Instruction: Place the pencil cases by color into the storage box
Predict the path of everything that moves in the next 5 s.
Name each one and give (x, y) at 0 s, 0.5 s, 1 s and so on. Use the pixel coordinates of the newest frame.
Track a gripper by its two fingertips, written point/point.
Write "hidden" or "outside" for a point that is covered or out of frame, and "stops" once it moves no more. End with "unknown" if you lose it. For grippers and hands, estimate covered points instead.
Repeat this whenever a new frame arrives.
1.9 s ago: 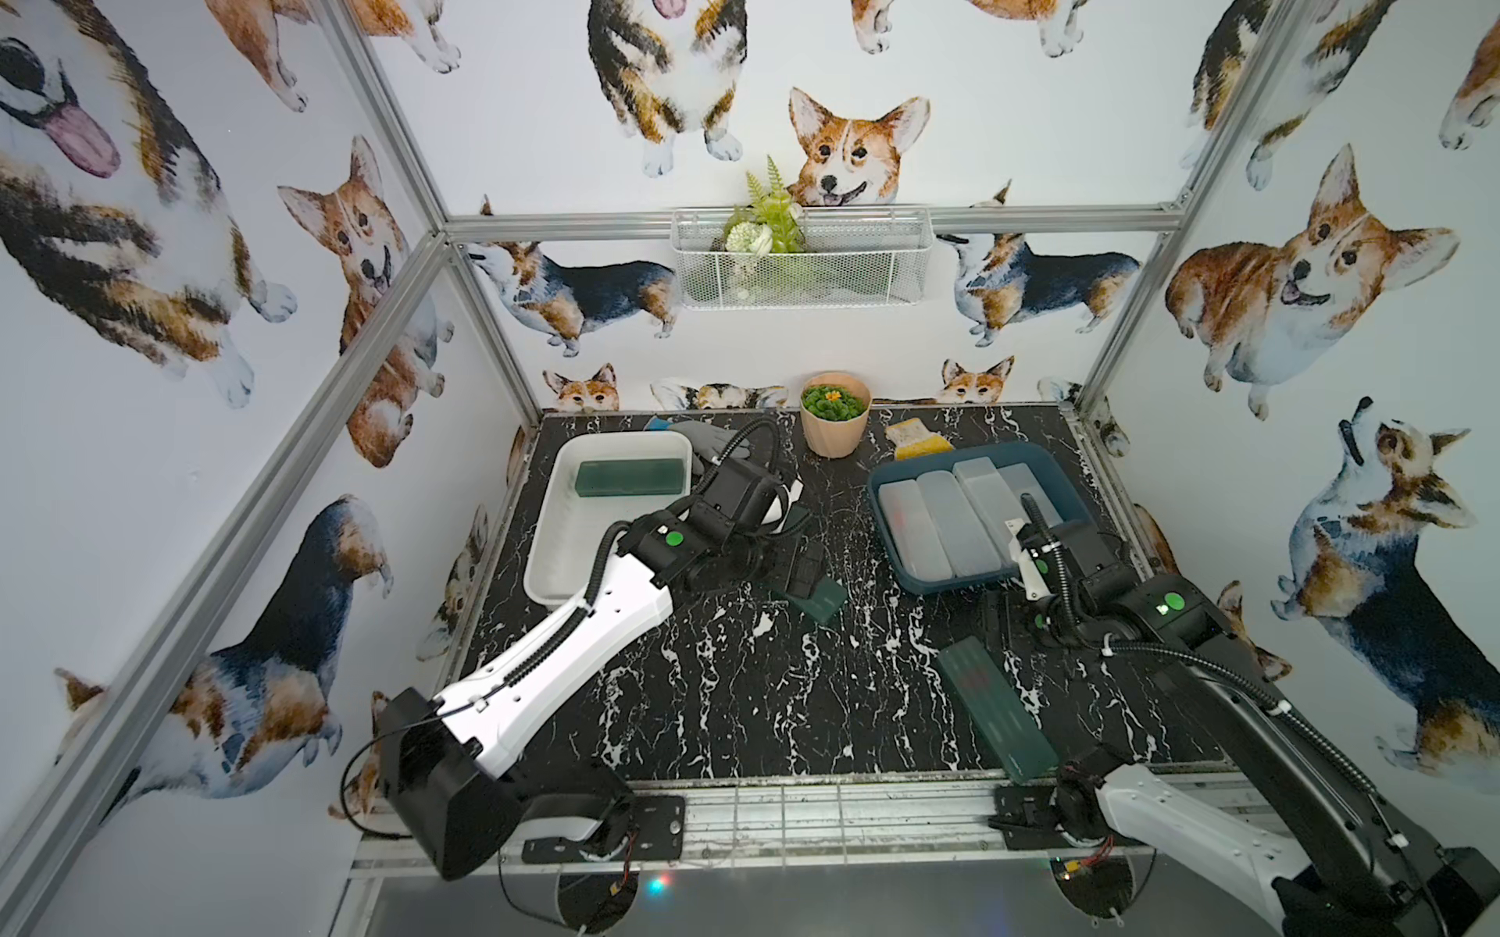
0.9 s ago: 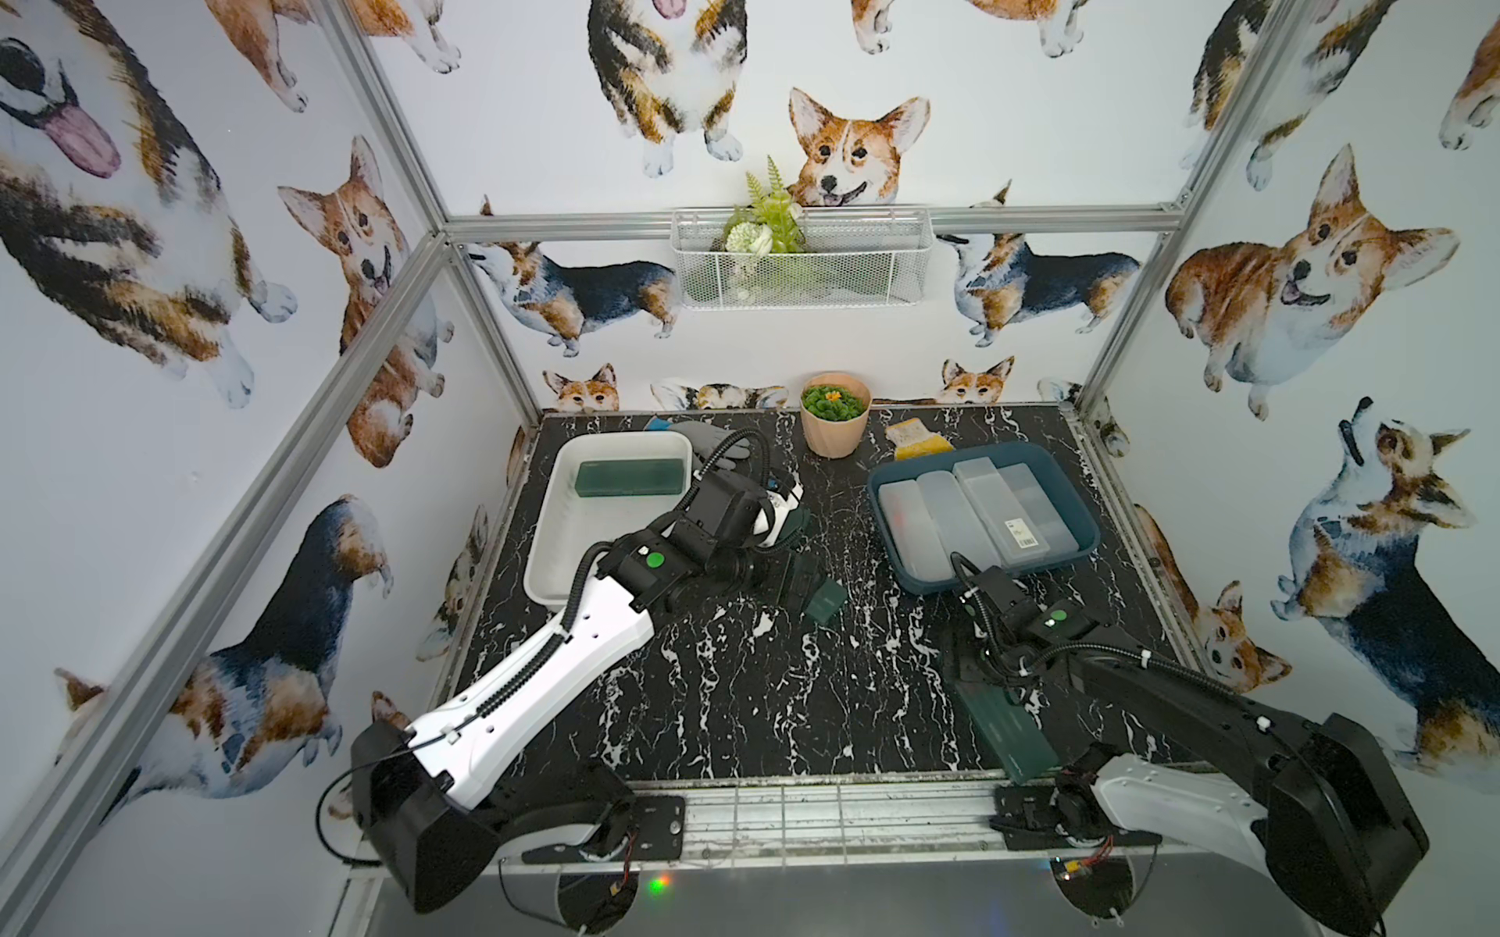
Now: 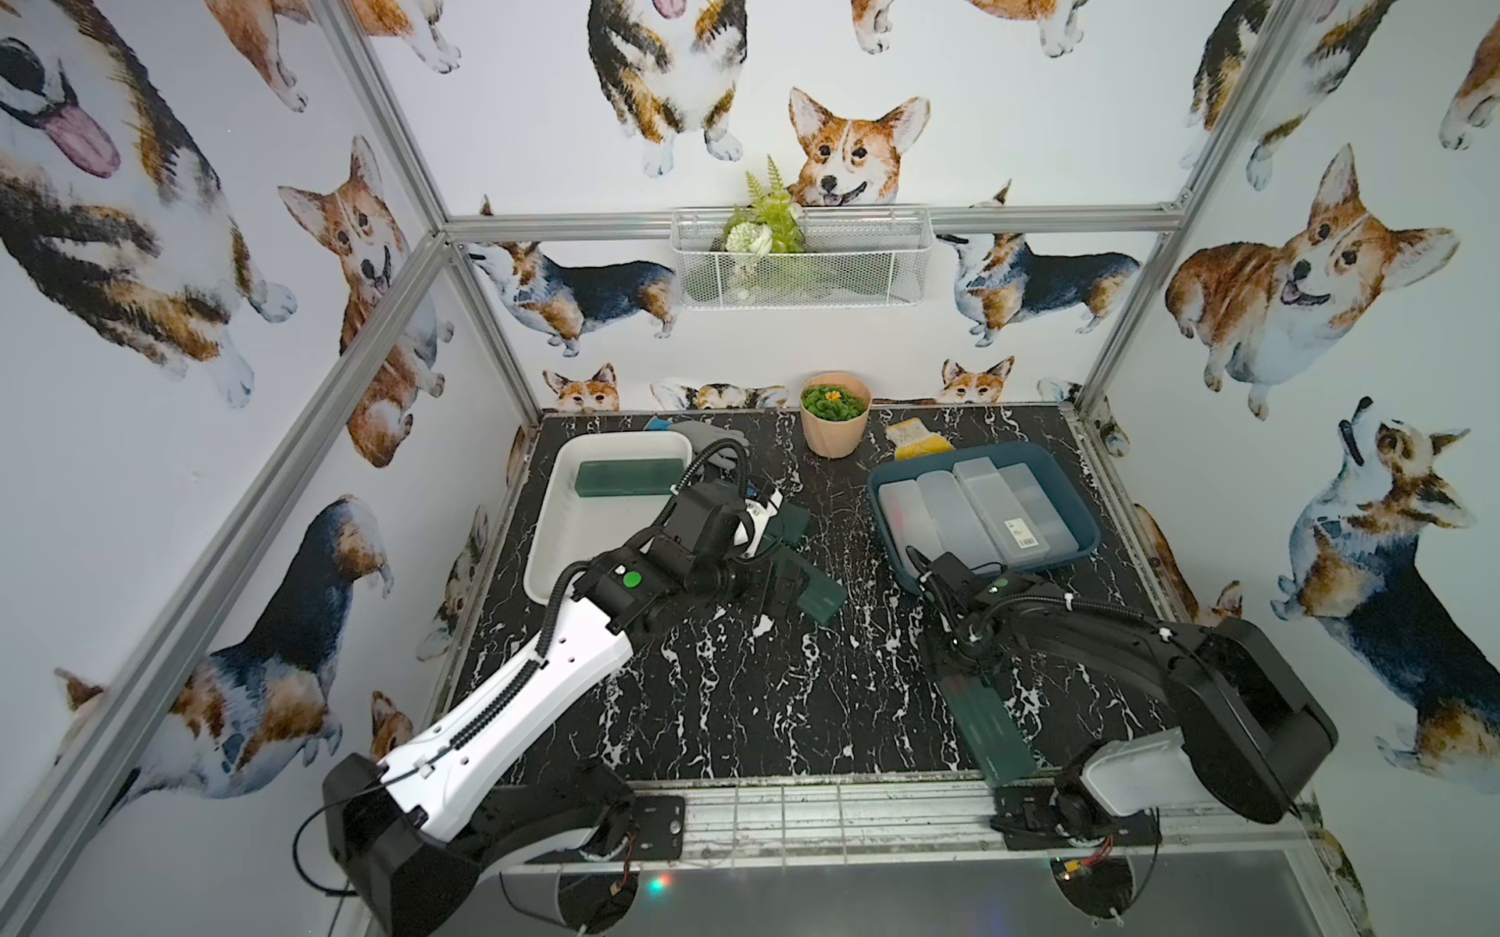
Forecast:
dark green pencil case: (977, 712) (905, 685) (824, 667) (775, 660) stops
left gripper: (785, 621)/(806, 576) (764, 600)/(775, 549) (715, 573)/(709, 524) (673, 556)/(650, 511) (648, 566)/(650, 530) (671, 613)/(702, 577) (718, 650)/(757, 607) (740, 665)/(778, 626) (747, 673)/(784, 638) stops
right gripper: (933, 682)/(973, 663) (862, 663)/(900, 638) (779, 649)/(814, 622) (726, 641)/(759, 611) (745, 582)/(773, 554) (839, 555)/(858, 522) (896, 576)/(896, 533) stops

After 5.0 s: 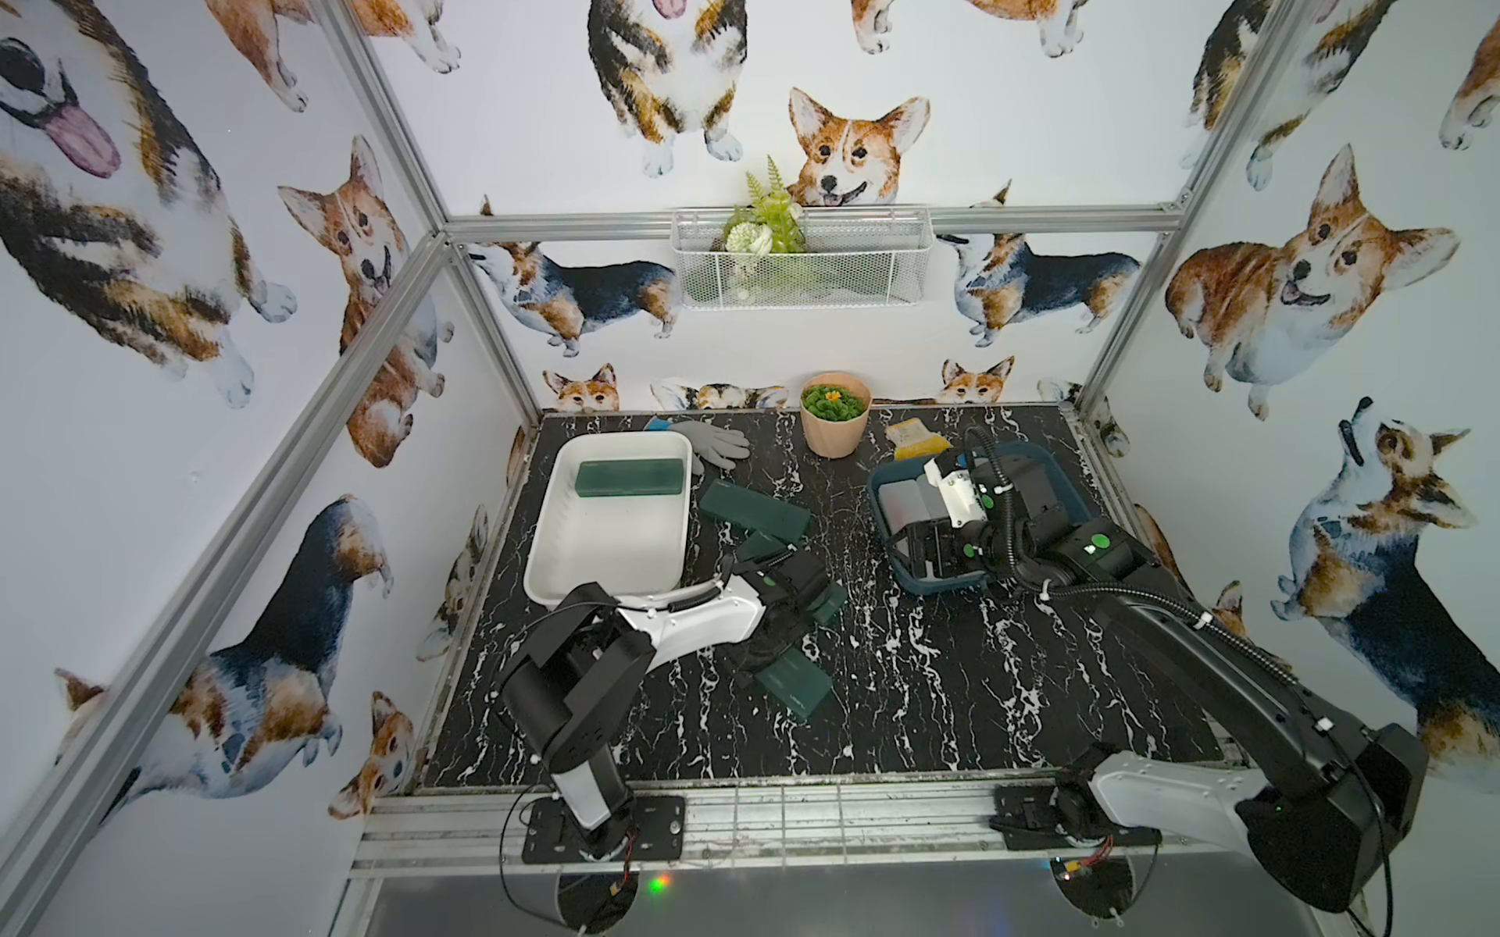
dark green pencil case: (771, 661) (768, 622) (723, 555) (645, 516) (620, 509) (626, 508) stops
left gripper: (752, 675)/(787, 642) (747, 634)/(784, 600) (700, 575)/(735, 531) (625, 540)/(647, 492) (605, 531)/(618, 487) (616, 529)/(625, 487) (623, 529)/(629, 487) (627, 528)/(631, 487) (630, 527)/(633, 487) (621, 516)/(630, 471) (626, 500)/(649, 454)
right gripper: (907, 576)/(898, 532) (907, 570)/(894, 525) (906, 562)/(890, 519) (881, 577)/(860, 540) (871, 587)/(843, 550) (875, 592)/(843, 555) (879, 597)/(845, 560) stops

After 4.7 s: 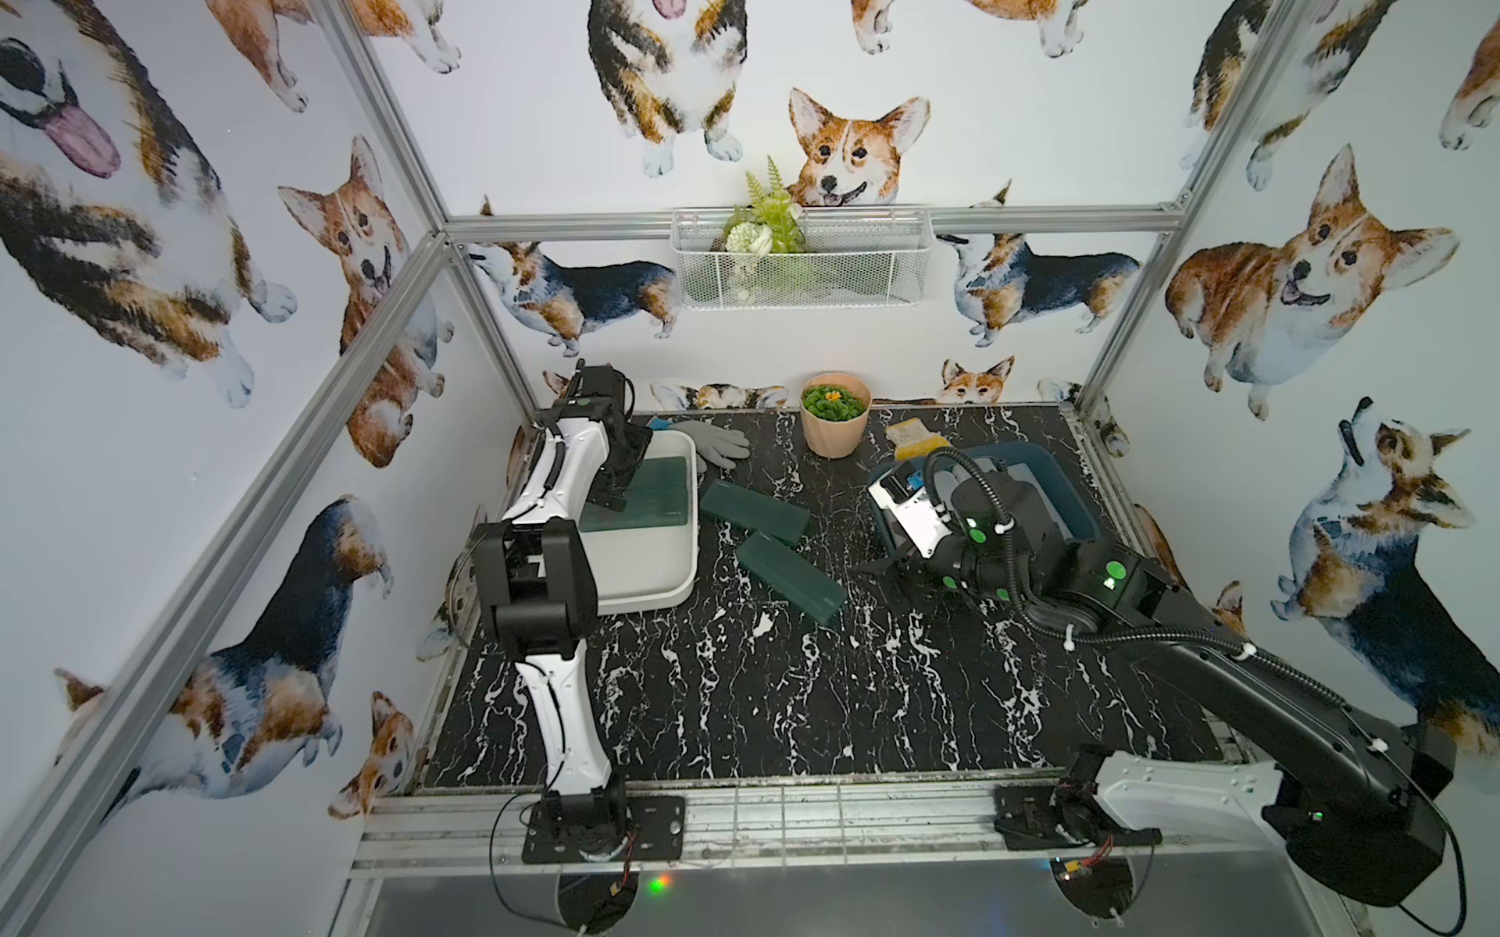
dark green pencil case: (790, 576) (790, 576) (790, 576) (790, 576) (790, 576) (790, 576) (790, 576) (790, 576) (789, 577) (781, 572) (763, 538)
left gripper: (616, 511)/(628, 464) (630, 494)/(659, 450) (695, 518)/(731, 475) (755, 553)/(793, 515) (764, 575)/(801, 540) (764, 583)/(802, 550) (764, 581)/(798, 552) (764, 580)/(796, 553) (761, 579)/(794, 553) (752, 572)/(785, 546) (729, 542)/(761, 509)
right gripper: (886, 604)/(851, 567) (884, 607)/(846, 569) (893, 608)/(855, 568) (915, 611)/(877, 563) stops

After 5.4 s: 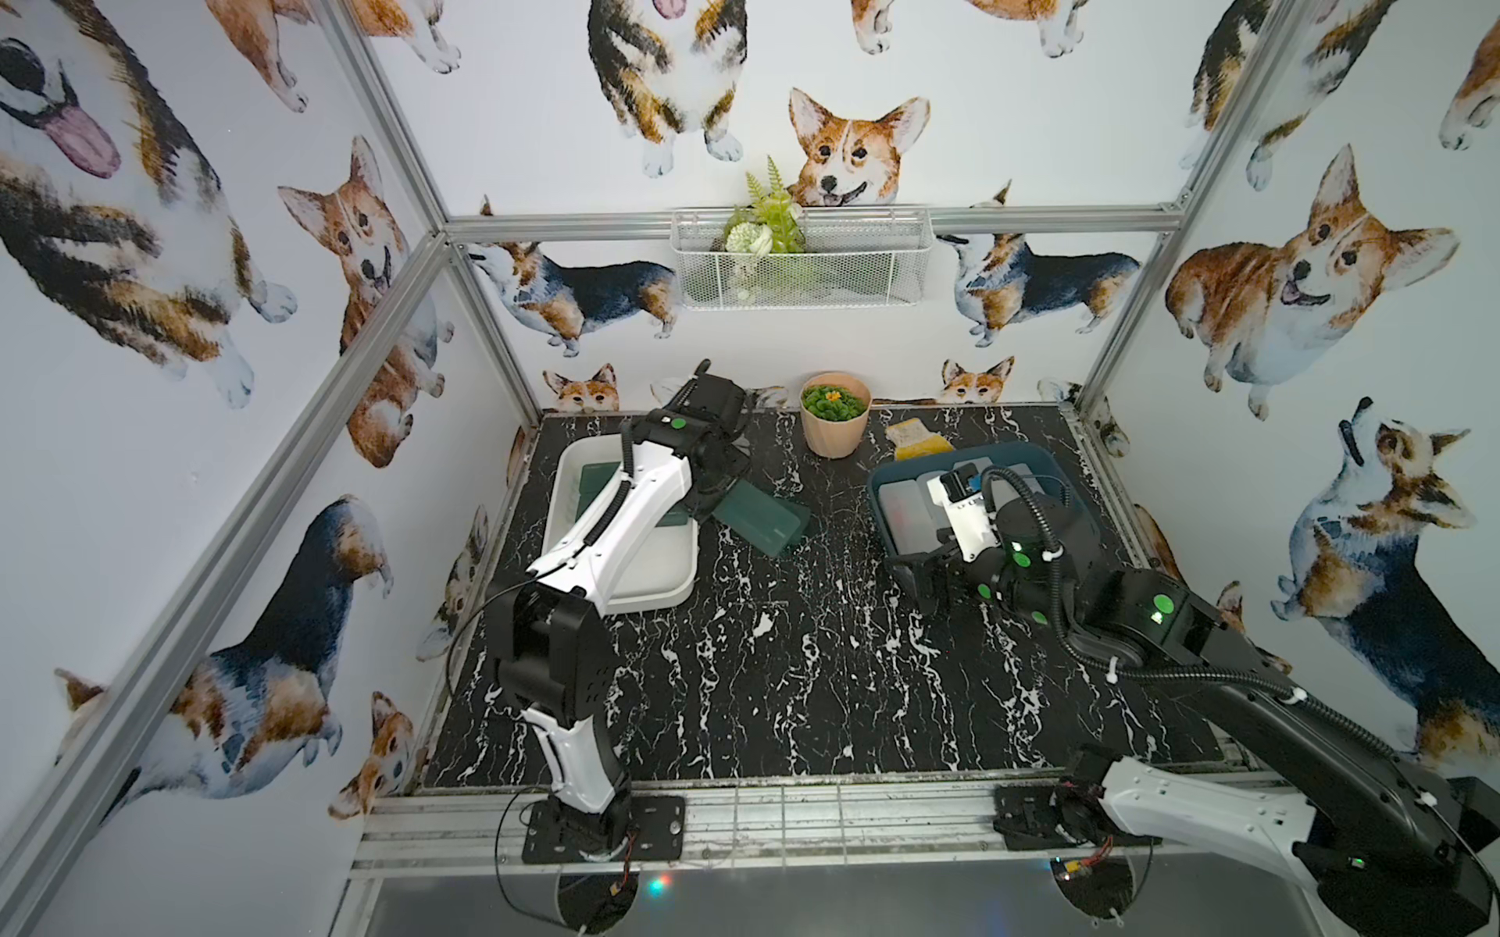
dark green pencil case: (748, 508) (647, 541) (626, 543) (630, 541) (634, 540) stops
left gripper: (708, 515)/(741, 478) (609, 565)/(628, 513) (598, 567)/(609, 520) (607, 562)/(616, 520) (612, 561)/(620, 519) (618, 561)/(624, 518) (623, 560)/(628, 518) (622, 557)/(628, 513) (646, 546)/(657, 502) (689, 530)/(706, 487) (731, 515)/(754, 472)
right gripper: (921, 616)/(884, 565) (874, 625)/(834, 586) (865, 640)/(827, 607) (858, 644)/(818, 614) (845, 629)/(807, 601) (833, 615)/(796, 589) (820, 600)/(785, 576) (832, 603)/(797, 580) (850, 606)/(814, 580) (873, 609)/(834, 578) (896, 612)/(854, 577)

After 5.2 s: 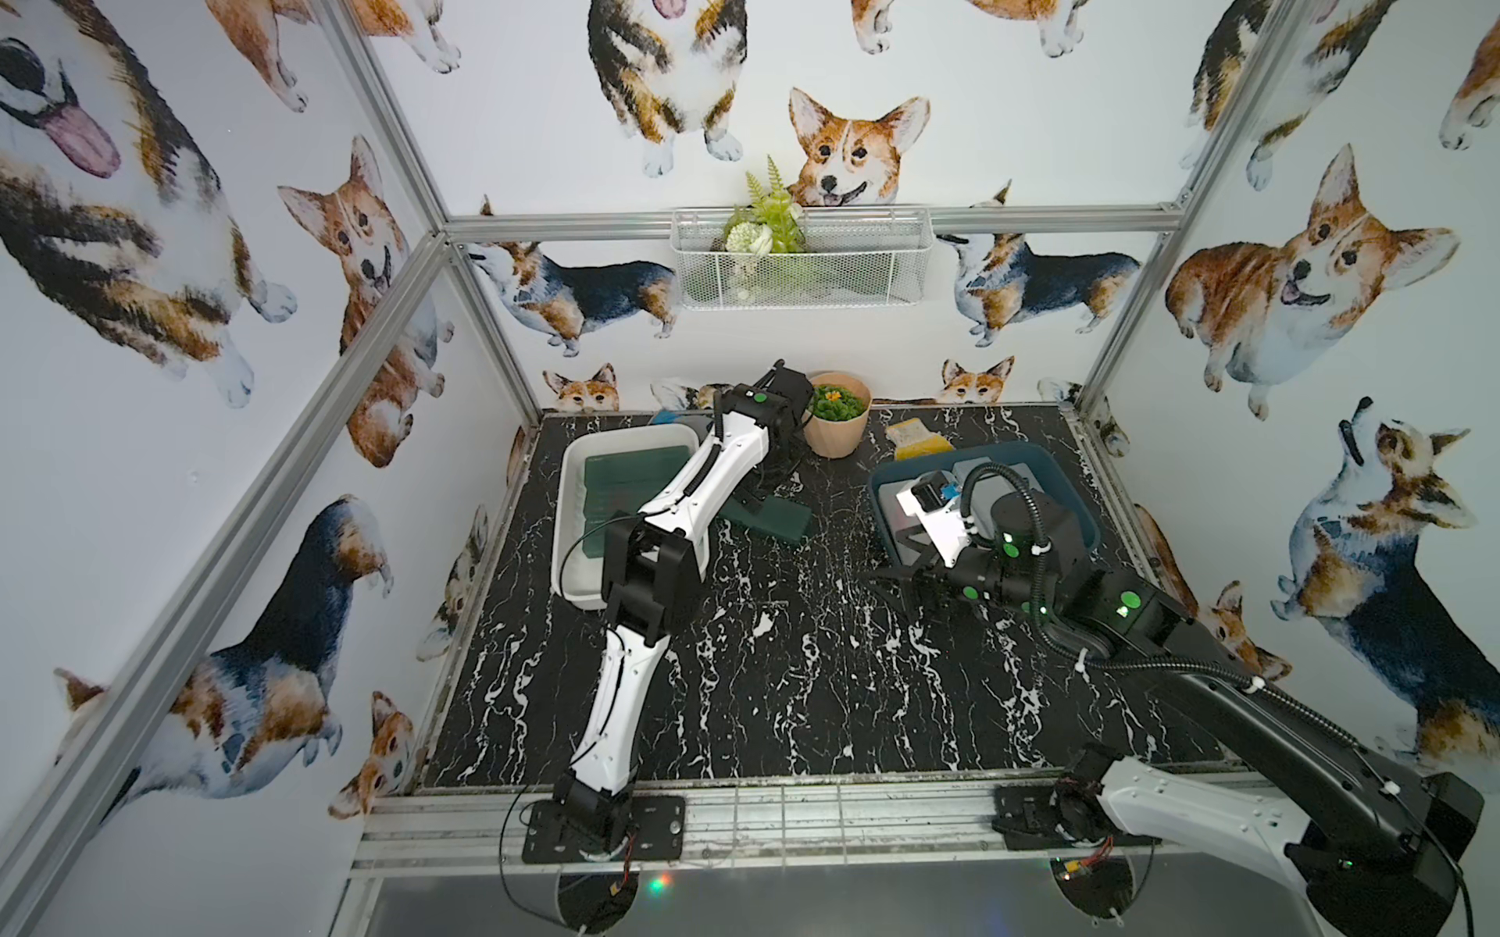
dark green pencil case: (759, 511) (759, 511) (759, 511) (761, 511) (770, 503) (771, 480) (699, 504) (655, 532) (642, 552) stops
left gripper: (748, 508)/(773, 466) (754, 525)/(781, 483) (758, 532)/(782, 494) (760, 532)/(781, 497) (766, 523)/(788, 488) (762, 497)/(787, 464) (686, 525)/(709, 482) (647, 558)/(666, 509) (639, 580)/(654, 531) stops
right gripper: (905, 614)/(862, 576) (912, 624)/(866, 587) (911, 630)/(862, 594) (905, 629)/(856, 594) (906, 628)/(856, 592) (912, 628)/(862, 590) (875, 624)/(829, 590) (861, 627)/(816, 594) stops

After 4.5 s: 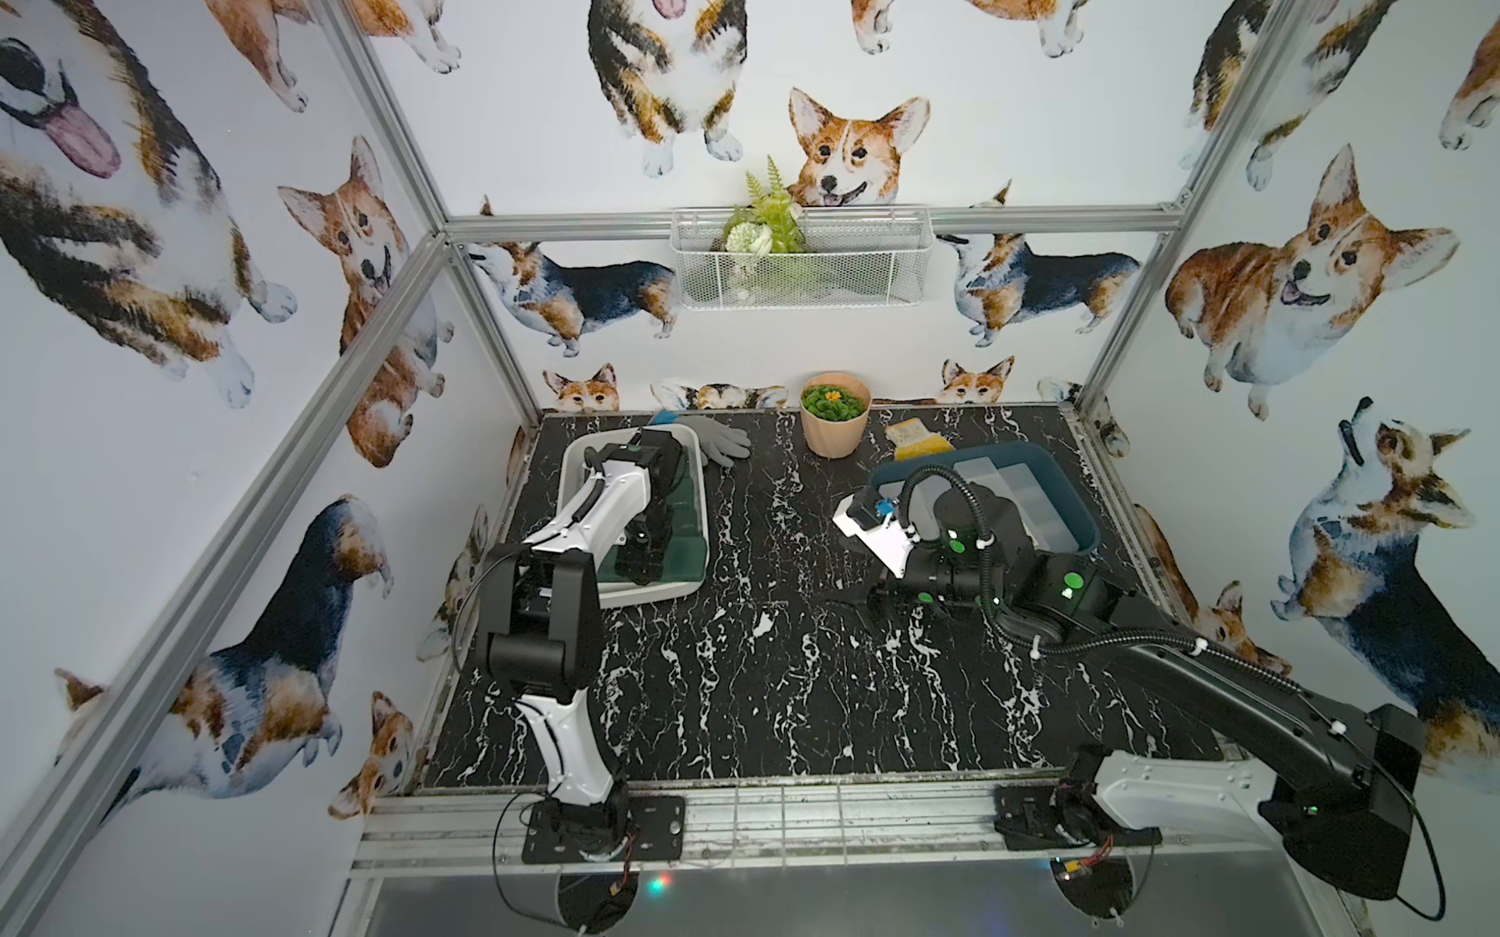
left gripper: (642, 583)/(654, 536) (641, 584)/(652, 540) (639, 586)/(648, 544) (635, 588)/(645, 545) (634, 584)/(644, 538) (627, 558)/(645, 509) (620, 502)/(658, 442) (641, 479)/(661, 442) (636, 543)/(653, 506) (642, 587)/(660, 552) (649, 583)/(663, 548)
right gripper: (862, 630)/(816, 597) (861, 631)/(817, 600) (860, 632)/(818, 602) (860, 632)/(818, 602) (861, 631)/(819, 600) (863, 617)/(821, 585) (859, 576)/(824, 546) (901, 517)/(875, 479) (979, 525)/(963, 483) (1013, 577)/(1000, 527) (1008, 597)/(996, 553)

